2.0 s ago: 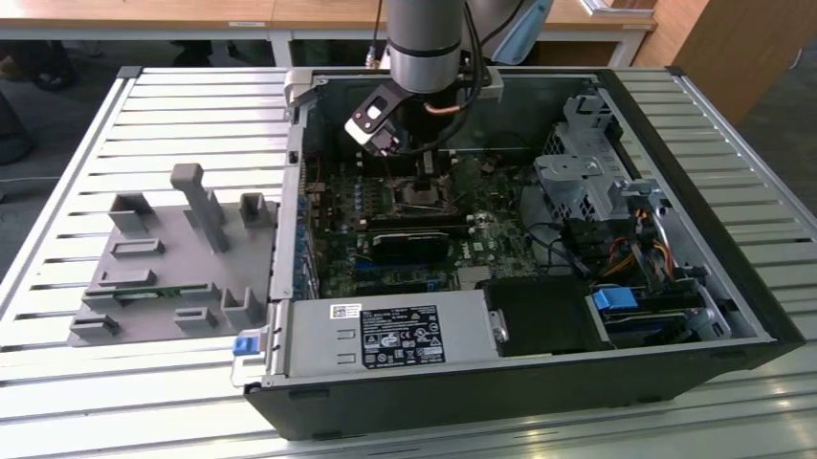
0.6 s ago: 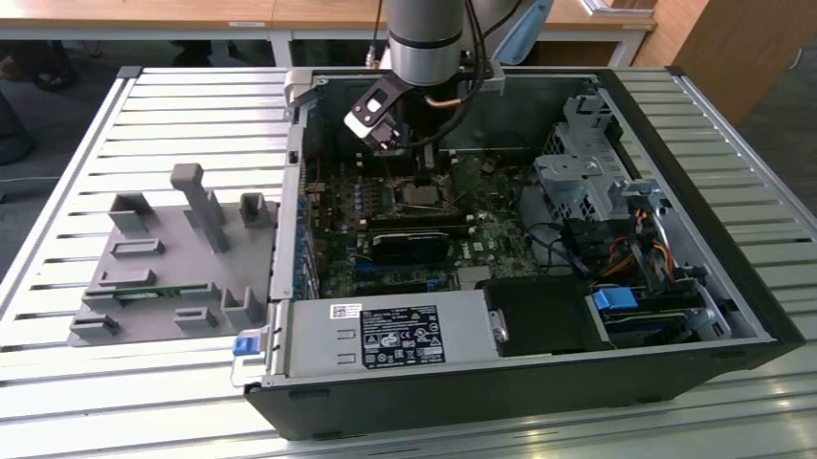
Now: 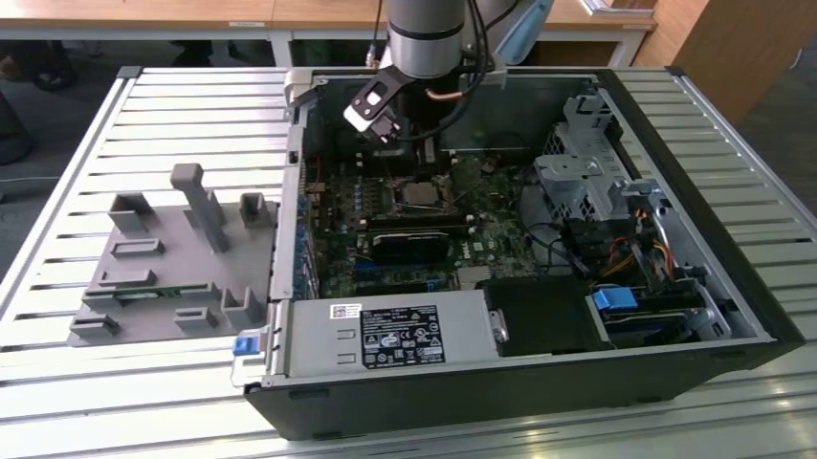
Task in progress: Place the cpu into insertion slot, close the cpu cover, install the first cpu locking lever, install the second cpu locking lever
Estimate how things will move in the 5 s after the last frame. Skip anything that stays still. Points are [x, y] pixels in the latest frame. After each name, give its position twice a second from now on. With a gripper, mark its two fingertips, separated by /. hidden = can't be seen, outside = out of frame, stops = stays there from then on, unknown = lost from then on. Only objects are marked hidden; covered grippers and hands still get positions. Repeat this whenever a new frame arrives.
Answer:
gripper: [427, 200]/[427, 199] [428, 193]/[428, 193] [428, 184]/[428, 184] [428, 184]/[428, 184] [429, 188]/[429, 188] [433, 188]/[433, 188] [441, 187]/[441, 186] [449, 186]/[449, 186] [451, 186]/[451, 185] [455, 183]/[455, 182] [463, 180]/[463, 180]

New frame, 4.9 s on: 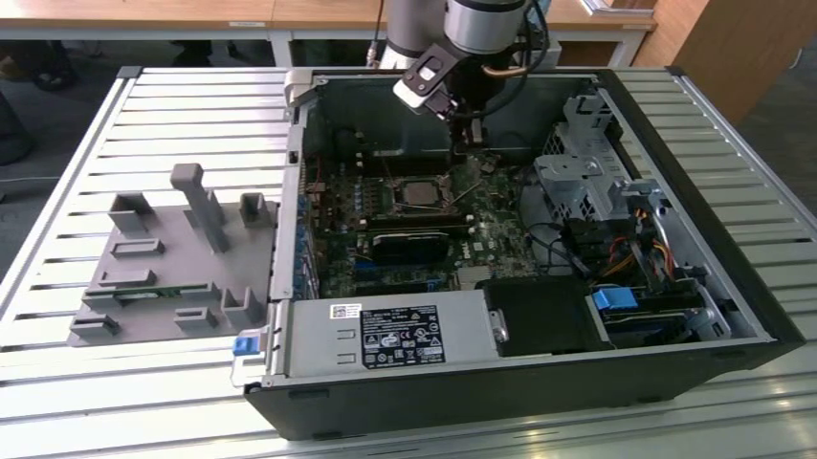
gripper: [461, 180]/[461, 180] [469, 179]/[468, 179] [475, 178]/[475, 178] [480, 178]/[480, 178] [483, 178]/[483, 177] [487, 178]/[487, 177] [491, 177]/[490, 177] [494, 177]/[494, 177] stops

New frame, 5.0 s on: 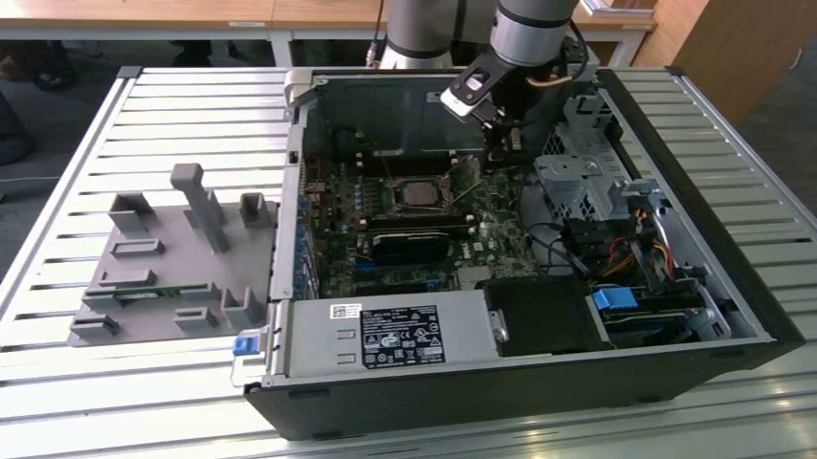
metal CPU locking lever: [465, 194] [463, 192] [461, 191] [460, 190] [456, 188] [455, 187] [453, 186] stops
gripper: [495, 183]/[495, 182] [492, 184]/[492, 184] [488, 185]/[487, 184] [483, 185]/[483, 185] [478, 186]/[478, 186] [475, 187]/[475, 186] [472, 187]/[472, 187] [470, 188]/[469, 187] [467, 188]/[467, 188] stops

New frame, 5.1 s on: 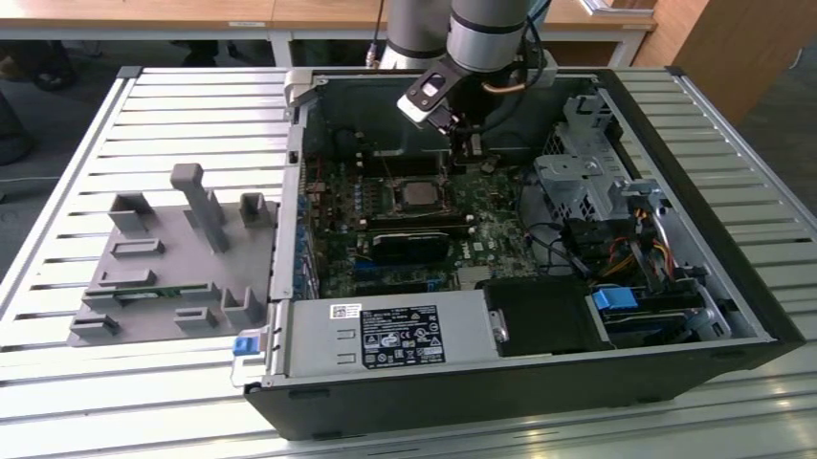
metal CPU locking lever: [447, 186] [445, 186] [443, 186] [440, 186] [436, 188] [433, 189] [431, 190] [429, 192] [426, 194] stops
gripper: [461, 190]/[461, 189] [459, 191]/[459, 190] [456, 192]/[456, 192] [450, 194]/[450, 194] [442, 195]/[442, 195] [436, 196]/[436, 196] [432, 197]/[432, 197] [426, 200]/[426, 199] [421, 202]/[421, 202] [415, 205]/[415, 205] [413, 207]/[413, 206]

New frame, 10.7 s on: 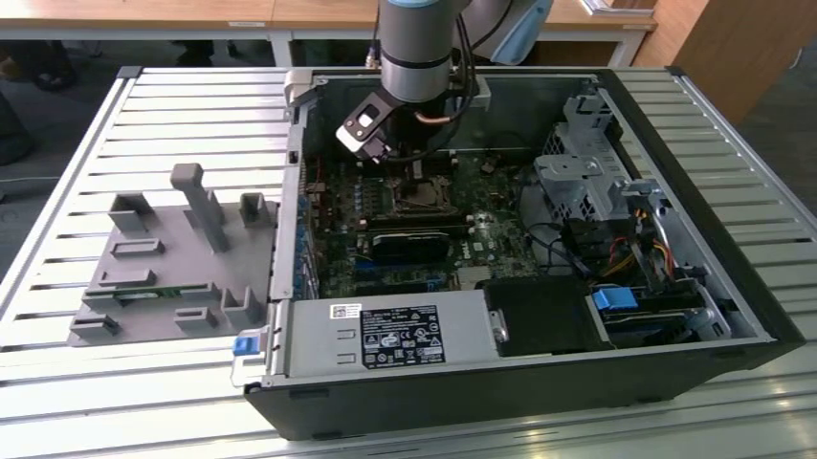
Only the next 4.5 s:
gripper: [414, 212]/[414, 211] [419, 211]/[419, 211] [420, 209]/[420, 209] [420, 203]/[420, 203] [421, 202]/[421, 202] stops

